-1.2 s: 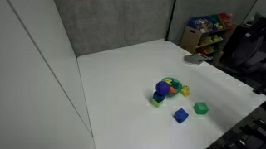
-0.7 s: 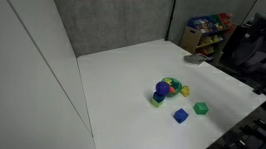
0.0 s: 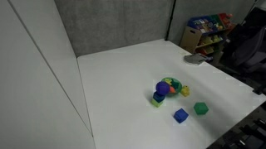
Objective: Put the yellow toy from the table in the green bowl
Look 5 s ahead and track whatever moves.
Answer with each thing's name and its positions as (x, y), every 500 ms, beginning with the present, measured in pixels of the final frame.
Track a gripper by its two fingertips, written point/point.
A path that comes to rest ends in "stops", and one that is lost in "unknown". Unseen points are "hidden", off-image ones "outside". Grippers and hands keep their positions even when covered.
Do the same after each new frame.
yellow toy duck: (185, 91) (185, 91) (185, 91) (185, 91) (185, 91) (185, 91) (185, 91) (185, 91) (185, 91) (185, 90) (184, 84)
gripper: (236, 47)/(225, 48) (228, 59)/(213, 59) (218, 70)/(204, 69) (209, 75)/(195, 73) (209, 78)/(195, 76) (205, 83)/(192, 81) (199, 85)/(187, 83) (194, 88)/(182, 85) (192, 90)/(180, 87) (188, 90)/(179, 88) (185, 86)/(180, 84)

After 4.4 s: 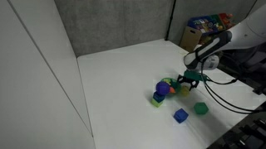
yellow toy duck: (185, 91) (184, 85) (182, 80) (179, 81) (176, 82) stops
gripper: (189, 91)/(179, 88) (186, 88)/(180, 86) (185, 78)/(180, 76) (184, 77)/(179, 75) (177, 80)/(172, 79) (177, 80)/(171, 80) (176, 80)/(170, 81) (179, 78)/(169, 79) (188, 72)/(176, 73) (206, 66)/(194, 69) (228, 58)/(215, 62)

